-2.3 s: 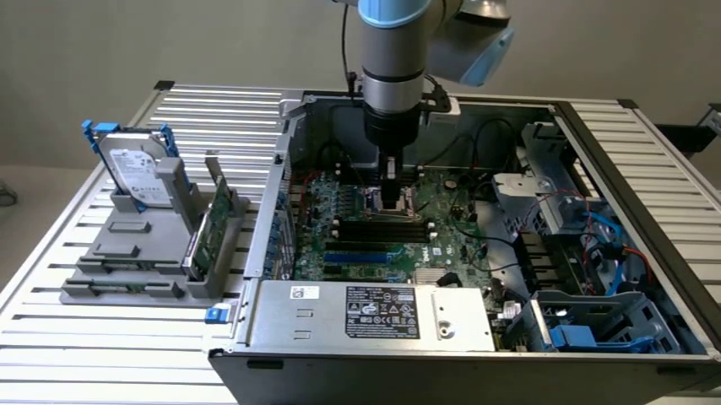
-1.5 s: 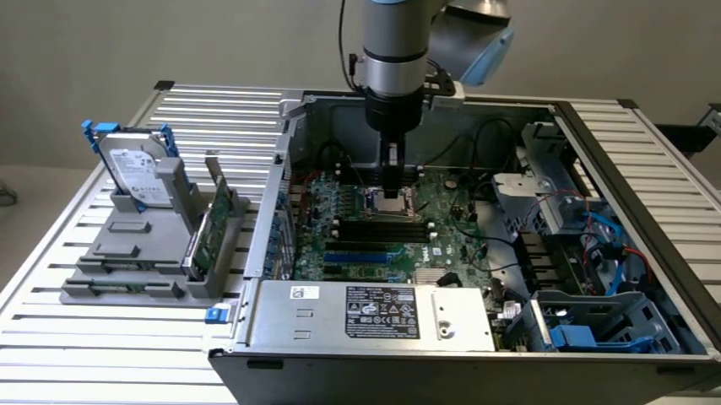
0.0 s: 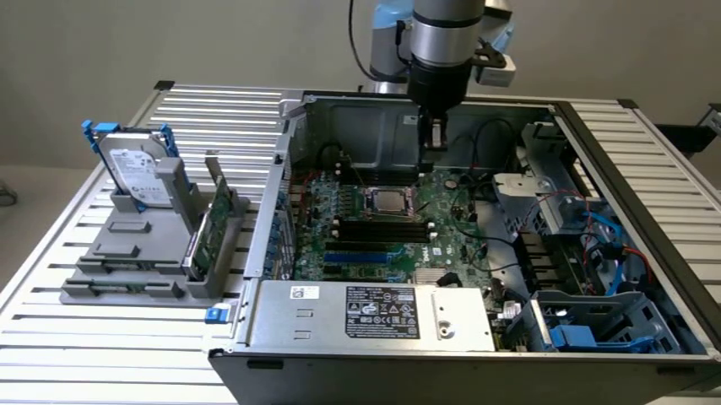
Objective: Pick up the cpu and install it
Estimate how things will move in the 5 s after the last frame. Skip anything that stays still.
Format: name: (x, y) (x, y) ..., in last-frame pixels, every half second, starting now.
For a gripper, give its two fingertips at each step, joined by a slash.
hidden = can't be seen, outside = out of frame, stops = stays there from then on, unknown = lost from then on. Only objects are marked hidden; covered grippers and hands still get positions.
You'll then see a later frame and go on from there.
metal CPU socket retention plate: (418, 192) (418, 192) (418, 192) (418, 192) (418, 192) (418, 192) (417, 192) (414, 190) (410, 189) (402, 193) (394, 197)
gripper: (425, 173)/(425, 165) (440, 168)/(440, 168) (453, 169)/(453, 169) (456, 173)/(455, 173) (454, 178)/(454, 177) (453, 182)/(453, 182) (445, 182)/(445, 182) (435, 182)/(435, 182) (425, 182)/(425, 181) (418, 181)/(418, 181) (410, 181)/(410, 181)

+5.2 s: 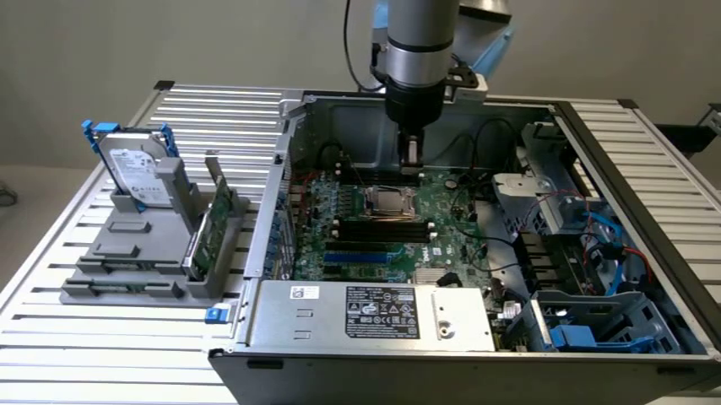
gripper: (406, 181)/(406, 181) (396, 181)/(396, 180) (384, 180)/(384, 180) (375, 181)/(375, 181) (372, 185)/(372, 185) (370, 189)/(370, 189) (370, 193)/(370, 192) (369, 196)/(369, 196) stops

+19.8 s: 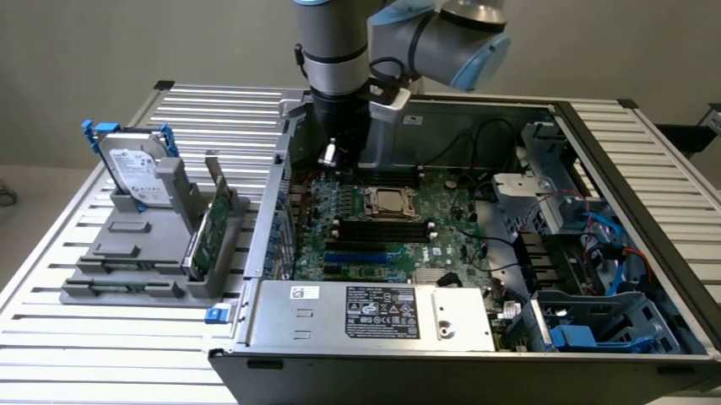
gripper: (352, 179)/(352, 178) (351, 179)/(351, 179) (351, 179)/(352, 179) (349, 179)/(349, 179) (345, 178)/(345, 178) (340, 176)/(341, 175) (338, 172)/(338, 171) (338, 166)/(338, 166) stops

